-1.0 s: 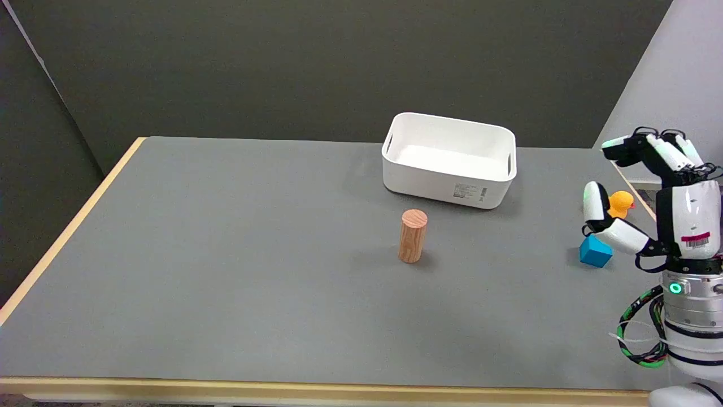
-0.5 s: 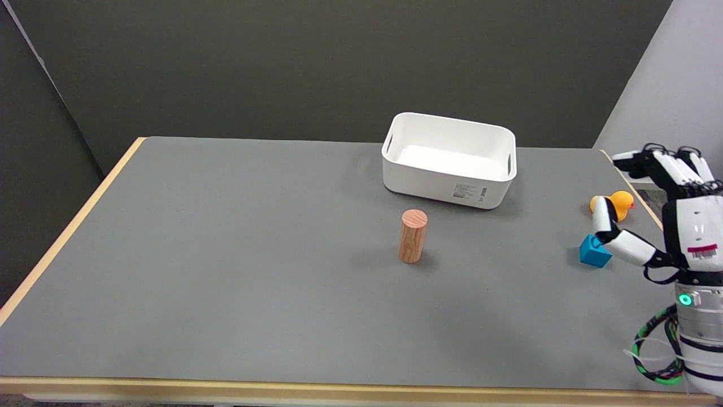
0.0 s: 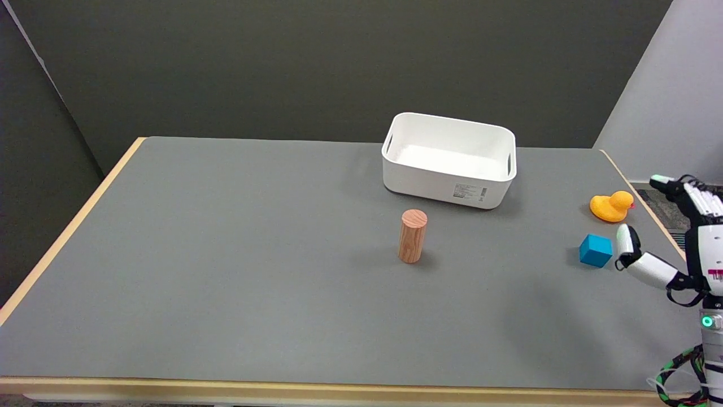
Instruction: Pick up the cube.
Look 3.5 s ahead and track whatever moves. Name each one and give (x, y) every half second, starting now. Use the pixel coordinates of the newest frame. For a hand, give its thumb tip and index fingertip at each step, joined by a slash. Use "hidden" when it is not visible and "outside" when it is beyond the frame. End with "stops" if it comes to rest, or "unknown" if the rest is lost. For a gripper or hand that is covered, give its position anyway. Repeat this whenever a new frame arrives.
blue cube: (595, 251) (595, 251) (595, 251) (595, 251) (595, 251) (592, 248) (588, 245) (584, 242)
five-fingered robot hand: (624, 227)/(653, 180) (611, 239)/(634, 195) (598, 251)/(615, 210) (596, 259)/(608, 222) (592, 257)/(603, 219) (585, 255)/(599, 220) (578, 252)/(595, 223) (571, 249)/(591, 226)

